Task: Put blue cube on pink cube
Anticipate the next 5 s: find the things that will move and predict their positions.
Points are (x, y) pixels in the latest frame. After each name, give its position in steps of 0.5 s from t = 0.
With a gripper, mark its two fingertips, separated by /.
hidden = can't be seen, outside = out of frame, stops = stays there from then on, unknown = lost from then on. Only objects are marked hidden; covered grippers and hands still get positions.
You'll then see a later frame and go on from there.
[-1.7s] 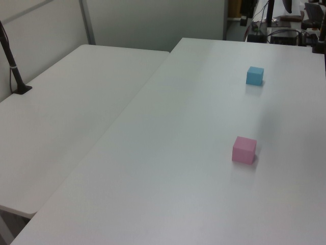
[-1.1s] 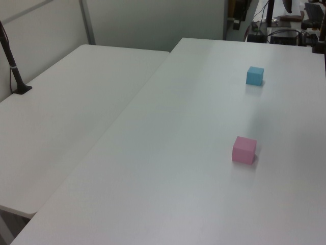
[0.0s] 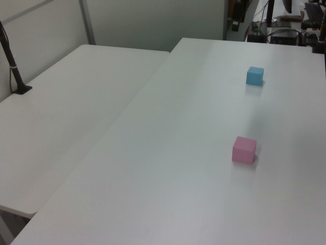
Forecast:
gripper: (240, 23)/(235, 32) (241, 22)/(235, 31) (241, 22)/(235, 31) (241, 22)/(235, 31) (240, 23)/(234, 31) (242, 21)/(236, 30) (245, 20)/(239, 30) (258, 22)/(252, 32) (264, 35)/(257, 45) (260, 55)/(253, 65) (258, 62)/(251, 73)

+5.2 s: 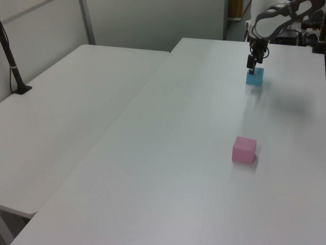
blue cube: (255, 76) (255, 76) (255, 77) (254, 73) (256, 53) (254, 45) (247, 55) (241, 77) (241, 102) (242, 123) (245, 130)
gripper: (260, 64)/(252, 74) (261, 67)/(253, 77) (258, 71)/(253, 78) (257, 69)/(253, 75) (260, 48)/(255, 54) (257, 41)/(254, 45) (250, 49)/(246, 54) (244, 69)/(241, 75) (244, 96)/(240, 104) (246, 116)/(241, 125) (249, 124)/(244, 133)

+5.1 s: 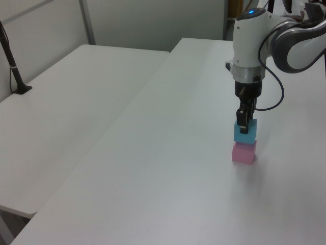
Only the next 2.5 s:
gripper: (249, 125)/(244, 133) (250, 128)/(246, 137) (251, 122)/(244, 138) (247, 87)/(235, 101) (253, 37)/(243, 47) (255, 20)/(249, 29)

